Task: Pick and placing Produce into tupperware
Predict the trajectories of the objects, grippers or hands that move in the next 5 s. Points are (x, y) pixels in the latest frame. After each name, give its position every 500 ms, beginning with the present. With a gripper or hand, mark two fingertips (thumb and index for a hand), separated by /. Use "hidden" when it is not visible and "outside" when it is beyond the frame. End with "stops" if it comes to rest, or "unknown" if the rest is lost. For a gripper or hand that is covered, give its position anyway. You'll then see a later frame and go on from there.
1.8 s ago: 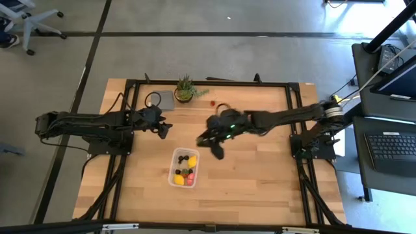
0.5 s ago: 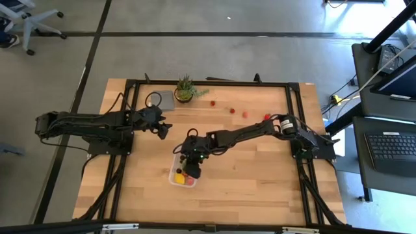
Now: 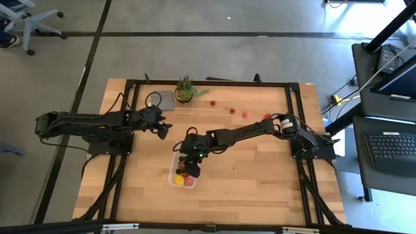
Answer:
clear plastic container with fruit: (184, 168) (207, 151) (209, 150) stops
robot's right gripper: (182, 173)/(183, 164) (182, 153)/(183, 143) (209, 128)/(213, 117) (256, 98)/(265, 90) (263, 106)/(274, 102) (266, 115)/(277, 116) (261, 112)/(272, 113) (261, 112)/(272, 112) (259, 112)/(273, 112) (260, 115)/(274, 116) (261, 119)/(272, 119)

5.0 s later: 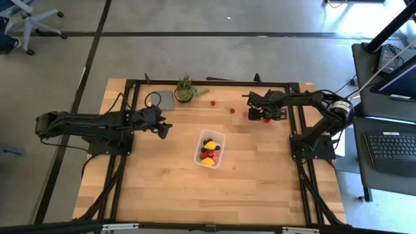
round red fruit: (266, 118) (265, 118) hidden hidden hidden hidden (206, 151) stops
robot's right gripper: (261, 119)/(272, 119) (262, 119)/(269, 118) (244, 121)/(250, 119) (210, 139)/(214, 135) (205, 151)/(210, 144) (210, 144)/(217, 135) (233, 113)/(241, 104) (243, 106)/(253, 101) (245, 114)/(254, 108) (241, 115)/(250, 111) (240, 117)/(249, 113)

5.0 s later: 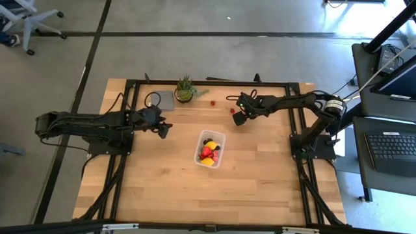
pink berry: (245, 114) hidden hidden hidden hidden hidden (216, 155) stops
robot's right gripper: (240, 117)/(249, 113) (242, 117)/(247, 115) (232, 119)/(234, 117) (213, 137)/(215, 135) (211, 146)/(214, 142) (207, 149)/(213, 141) (210, 128)/(218, 118) (232, 106)/(238, 96) (232, 114)/(235, 104) stops

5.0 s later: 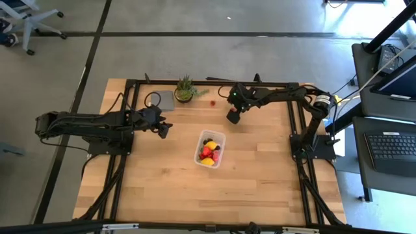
dark red berry: (234, 110) hidden hidden hidden hidden hidden hidden hidden hidden (218, 150) (218, 150)
robot's right gripper: (229, 115)/(234, 106) (229, 116)/(235, 110) (231, 115)/(234, 112) (231, 116)/(233, 113) (215, 118)/(217, 116) (209, 141)/(210, 137) (208, 146)/(211, 141) (208, 151)/(212, 143) (197, 139)/(201, 129) (205, 101)/(212, 93) (209, 93)/(217, 86)

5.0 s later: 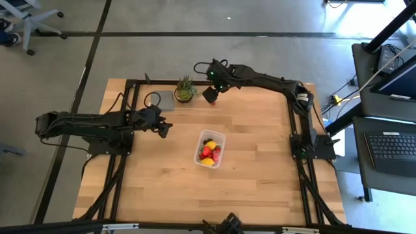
human hand: outside outside (233, 231)/(236, 222) (233, 229)/(233, 218) (233, 227)/(229, 214) (232, 226)/(228, 213) (231, 225)/(227, 212) (230, 224)/(226, 211) stops
robot's right gripper: (209, 93)/(217, 86) (209, 99)/(215, 92) (210, 103)/(216, 92) (219, 107)/(216, 95) (218, 107)/(214, 95) (217, 108)/(213, 96) (217, 109)/(213, 98) (216, 108)/(212, 97) (219, 106)/(215, 97) (217, 104)/(215, 98) (216, 102)/(215, 99)

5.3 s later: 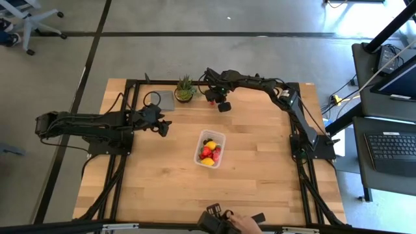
small red strawberry: (212, 102) (213, 100) (209, 98) hidden hidden hidden (215, 150) stops
robot's left gripper: (165, 116)/(171, 122) (165, 116)/(171, 122) (165, 116)/(171, 122) (164, 117)/(170, 123) (163, 118)/(170, 123) (163, 118)/(170, 123) (172, 112)/(177, 118) (161, 98)/(166, 107) (145, 93)/(151, 101) (146, 97)/(152, 105) (148, 99)/(154, 106)
robot's right gripper: (216, 101)/(215, 99) (217, 98)/(217, 98) (215, 97)/(215, 97) (216, 136)/(216, 136) (218, 147)/(218, 147) (217, 148)/(217, 143) (210, 121)/(211, 108) (236, 95)/(240, 83) (254, 104)/(258, 93) (264, 109)/(268, 99) (265, 112)/(268, 102)

